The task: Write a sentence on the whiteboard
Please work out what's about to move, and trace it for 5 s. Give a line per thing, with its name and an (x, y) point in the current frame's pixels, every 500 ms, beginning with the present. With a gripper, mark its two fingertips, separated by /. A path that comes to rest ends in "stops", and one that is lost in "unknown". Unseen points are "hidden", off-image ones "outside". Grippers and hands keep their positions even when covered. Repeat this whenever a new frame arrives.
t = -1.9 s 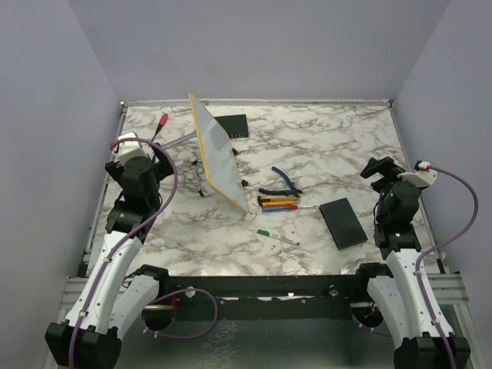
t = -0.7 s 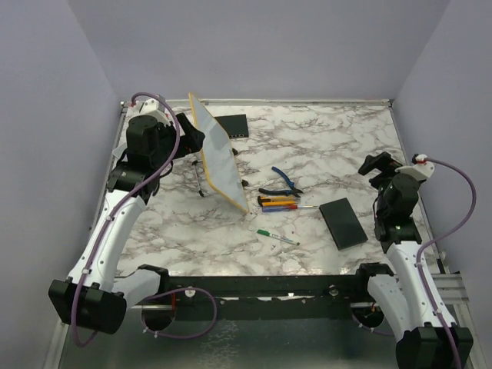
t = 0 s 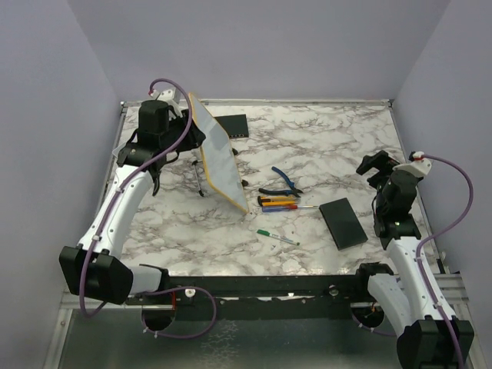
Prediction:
yellow-framed whiteboard: (218, 155) (220, 154) (227, 152) (232, 150) (240, 147) (246, 145) (248, 146) (251, 146) stops
robot's left gripper: (196, 137)/(204, 135) (203, 136)/(205, 136) (214, 132)/(215, 132) (223, 128)/(223, 128) (233, 122)/(234, 123) (240, 121)/(240, 121) (243, 120)/(243, 120) (240, 122)/(250, 130) (237, 120)/(252, 132) (228, 97)/(248, 112) (267, 135)/(286, 159)
robot's right gripper: (368, 156)/(391, 171) (367, 157)/(390, 172) (365, 157)/(388, 173) (366, 157)/(389, 172) (365, 156)/(388, 171) (364, 156)/(387, 170) (363, 156)/(386, 171) (357, 155)/(381, 167) (352, 155)/(376, 165) stops

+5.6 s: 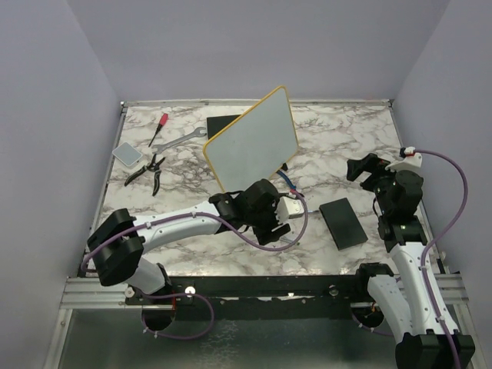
white marker pen: (279, 238) (279, 238) (279, 237) (278, 231) (272, 223) (271, 221) (273, 221) (273, 221) (273, 221) (272, 217) (273, 206)
robot's left gripper: (273, 223)/(278, 240) (276, 233)/(279, 245) (276, 235)/(277, 241) (275, 243)/(275, 243) (270, 226)/(270, 226) (266, 225)/(266, 225) (267, 228)/(267, 228) (266, 229)/(266, 229) (265, 229)/(265, 229) (264, 228)/(264, 228) (255, 197)/(266, 212)
robot's right gripper: (350, 160)/(375, 168) (354, 156)/(379, 164) (354, 156)/(379, 164) (354, 156)/(378, 164) (329, 168)/(348, 175) (290, 206)/(299, 208) (279, 218)/(283, 218) (276, 223)/(279, 223) (274, 223)/(275, 223) (274, 223)/(274, 222) (280, 208)/(280, 208)

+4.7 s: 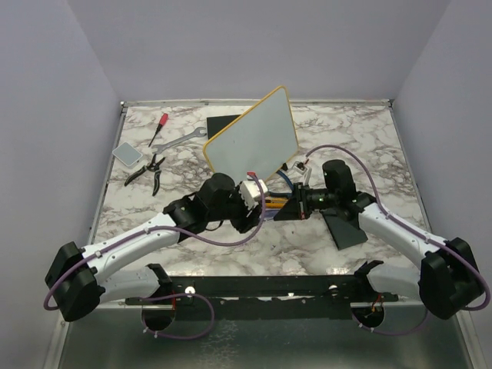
white marker pen: (272, 215) (274, 205) (274, 206) (274, 204) (277, 206) (273, 202) (284, 194) (296, 180) (303, 171) stops
green marker cap: hidden hidden (257, 208) (256, 207) (257, 209) (249, 207) (242, 211) hidden hidden hidden hidden
robot's left gripper: (255, 208)/(262, 222) (248, 183)/(261, 194) (256, 197)/(262, 208) (260, 207)/(261, 210) (259, 210)/(260, 211) (251, 207)/(251, 209) (244, 209)/(244, 210) (239, 207)/(239, 208) (260, 228)/(262, 229) (262, 230)/(263, 231) (254, 229)/(268, 235)
robot's right gripper: (275, 217)/(275, 217) (284, 204)/(284, 203) (286, 203)/(286, 202) (286, 203)/(286, 202) (286, 203)/(286, 202) (289, 198)/(289, 198) (296, 193)/(295, 193) (308, 179)/(308, 178) (316, 175)/(316, 175) stops

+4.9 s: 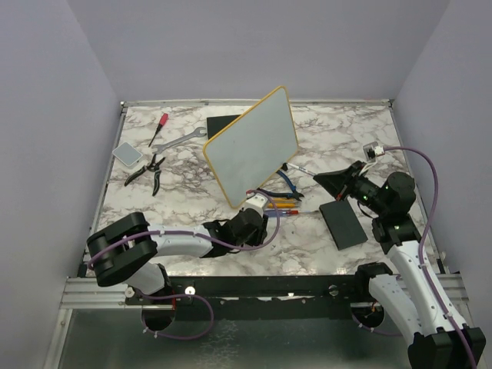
white marker pen: (304, 171) (305, 171) (307, 169) (299, 165) (270, 156) (247, 151) (241, 149) (237, 150) (236, 150) (234, 147) (231, 154)
robot's left gripper: (258, 229)/(266, 233) (258, 213)/(274, 222) (238, 146)/(255, 155) (187, 133)/(205, 137) (201, 148)/(210, 151) (204, 148)/(209, 150) stops
robot's right gripper: (316, 175)/(317, 175) (317, 175)/(317, 174) (318, 174)/(319, 174) (314, 169)/(314, 169) (280, 158)/(280, 157) (259, 153)/(259, 153) (252, 152)/(252, 151) (248, 152)/(248, 151) (247, 151)/(248, 151) (245, 149)/(245, 149) (242, 154)/(242, 153)

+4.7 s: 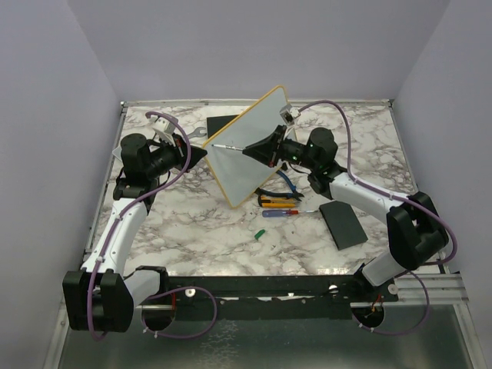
white marker pen: (232, 148) (230, 158) (232, 160) (235, 161) (237, 159) (243, 155) (240, 154) (239, 155) (239, 156) (240, 156) (242, 151)
robot's right gripper: (244, 150)/(244, 150) (242, 159)/(242, 159) (246, 164)/(247, 163) (247, 160)/(248, 160) (250, 160)/(251, 160) (253, 158)/(254, 157) stops

